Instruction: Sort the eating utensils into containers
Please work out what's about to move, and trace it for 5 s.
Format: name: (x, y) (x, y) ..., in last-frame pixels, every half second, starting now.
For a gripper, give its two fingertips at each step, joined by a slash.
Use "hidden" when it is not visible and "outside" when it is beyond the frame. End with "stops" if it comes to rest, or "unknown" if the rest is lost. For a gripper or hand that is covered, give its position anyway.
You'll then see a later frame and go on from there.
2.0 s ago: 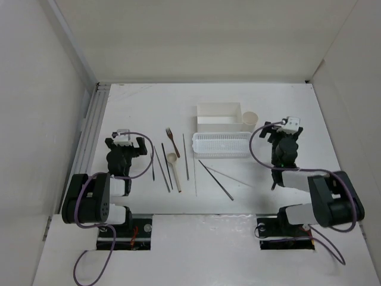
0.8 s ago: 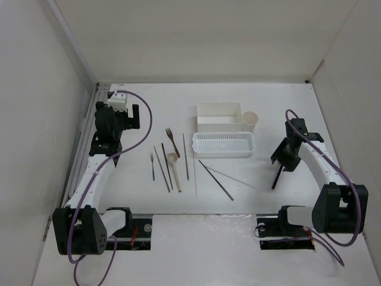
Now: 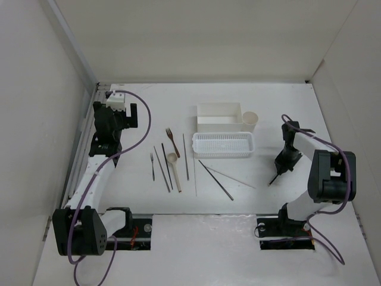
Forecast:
black spoon: (280, 171) (291, 149) hidden hidden (218, 121) stops
beige spoon: (174, 172) (174, 172) (174, 172) (174, 172) (174, 172) (174, 172) (174, 172) (174, 172) (176, 171) (184, 129) (192, 94)
robot's left gripper: (108, 110)/(133, 112) (111, 111)/(135, 113) (121, 108)/(144, 111) (123, 110)/(145, 112) (149, 120)/(165, 134) (161, 137)/(178, 146) (172, 157)/(183, 158) (173, 171)/(184, 171) (178, 171)/(179, 171) (175, 138)/(177, 138) (202, 88)/(203, 90)
robot's right gripper: (281, 174)/(281, 174) (292, 130)/(292, 130) (235, 89)/(235, 89) (220, 104)/(220, 103) (217, 111)/(224, 93) (225, 82)/(246, 75) (235, 103)/(258, 104) (244, 106)/(268, 109) (247, 107)/(270, 109) (247, 97)/(270, 98) (258, 86)/(280, 87)

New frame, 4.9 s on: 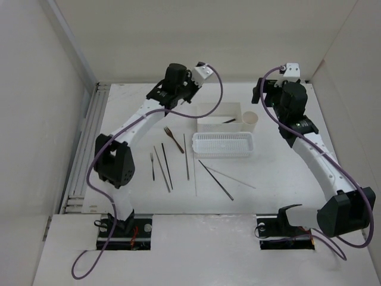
beige spoon: (192, 94) hidden (221, 122) stops
white chopstick: (230, 177) (230, 177) (230, 177) (230, 177) (231, 177) (231, 177) (231, 177) (229, 174) (240, 128) (256, 98) hidden
robot's left gripper: (195, 89)/(197, 91) (223, 97)/(224, 100) (218, 97)/(223, 108) (165, 75)/(181, 79) (131, 120)/(147, 118) (131, 115)/(147, 113) (131, 111)/(148, 110) (130, 107)/(147, 106) (131, 107)/(147, 106) (131, 108)/(147, 107) (130, 110)/(146, 109)
robot's right gripper: (256, 88)/(277, 88) (269, 85)/(291, 87) (270, 85)/(293, 84) (233, 124)/(245, 113) (228, 171)/(232, 162) (222, 179)/(225, 171) (223, 174)/(224, 172) (223, 172)/(223, 172) (218, 147)/(218, 147) (266, 79)/(266, 79) (237, 92)/(237, 92)

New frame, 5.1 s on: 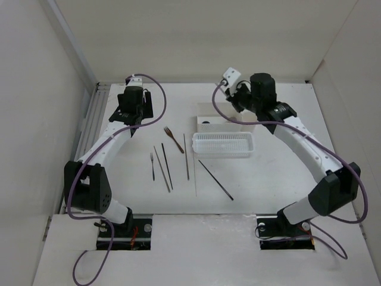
black chopstick: (216, 180) (216, 180) (216, 180) (216, 180) (216, 180) (214, 181) (216, 173) (223, 141) stops
robot's left gripper: (130, 111)/(146, 110) (130, 110)/(146, 109) (131, 112)/(147, 111) (137, 128)/(152, 125) (144, 134)/(160, 131) (143, 137)/(158, 133) (142, 137)/(158, 134) (143, 137)/(158, 134) (145, 137)/(161, 134) (154, 136)/(162, 135) (157, 153)/(166, 152)
robot's right gripper: (228, 97)/(228, 97) (220, 134)/(220, 134) (221, 138)/(223, 130) (205, 169)/(213, 159) (211, 183)/(218, 179) (213, 179)/(213, 179) (209, 170)/(209, 170) (231, 131)/(231, 131) (224, 137)/(224, 137) (223, 135)/(224, 127) (228, 125)/(235, 119)

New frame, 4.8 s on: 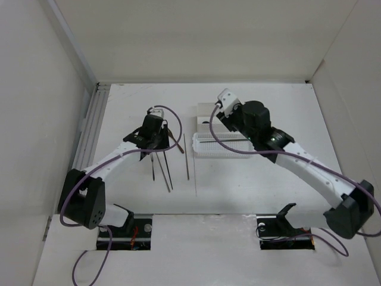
grey metal chopstick: (162, 169) (162, 169) (163, 169) (164, 151) (188, 130) (217, 136) (219, 142) (219, 146) stops
robot's left gripper: (159, 145)/(167, 144) (158, 166)/(165, 165) (163, 165)/(164, 165) (161, 151)/(162, 150) (190, 119)/(192, 121) (223, 135)/(223, 137) (228, 134)/(227, 138) (221, 124)/(224, 131) (161, 143)/(178, 146) (163, 157)/(173, 158) (168, 158)/(169, 158)
robot's right gripper: (223, 115)/(229, 108) (237, 137)/(246, 131) (243, 137)/(253, 131) (244, 128)/(256, 122) (264, 101)/(277, 98) (275, 89)/(288, 87) (278, 91)/(291, 87) (272, 92)/(285, 87) (237, 103)/(249, 95) (234, 107)/(247, 100) (246, 107)/(260, 101)

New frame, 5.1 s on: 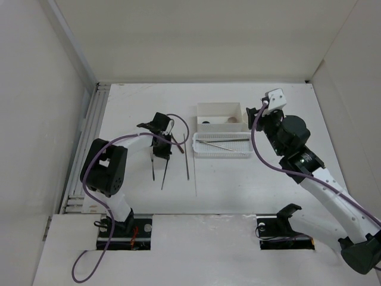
black chopstick: (166, 166) (163, 152) (204, 138) (222, 136) (222, 140) stops
robot's left gripper: (168, 158)/(169, 158) (164, 143)/(165, 143) (222, 123)/(223, 125) (231, 133)/(231, 135) (232, 128)/(235, 143) (172, 95)/(187, 101) (127, 126)/(144, 125) (125, 129)/(143, 126) (123, 131)/(141, 127) stops
robot's right gripper: (247, 107)/(262, 101) (246, 106)/(261, 100) (259, 87)/(274, 82) (264, 85)/(278, 81) (262, 88)/(278, 82) (236, 102)/(252, 98) (193, 167)/(201, 164) (192, 171)/(198, 170) (193, 169)/(194, 169) (190, 171)/(190, 171) (195, 167)/(195, 167)

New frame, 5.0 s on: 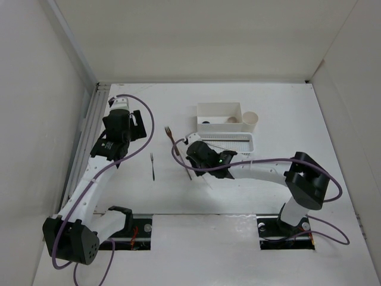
white chopstick: (195, 167) (193, 180) (193, 180) (193, 180) (193, 180) (193, 180) (193, 180) (193, 183) (197, 182) hidden (221, 138)
robot's left gripper: (121, 131)/(140, 127) (126, 133)/(143, 130) (130, 136)/(145, 133) stops
robot's right gripper: (195, 166)/(195, 166) (217, 136)/(217, 136) (187, 181)/(189, 171) (184, 183)/(186, 177) (181, 184)/(184, 176) (177, 176)/(180, 168) (186, 180)/(189, 174) (187, 179)/(187, 179) (191, 179)/(191, 179) (198, 156)/(198, 156) (219, 131)/(219, 131)

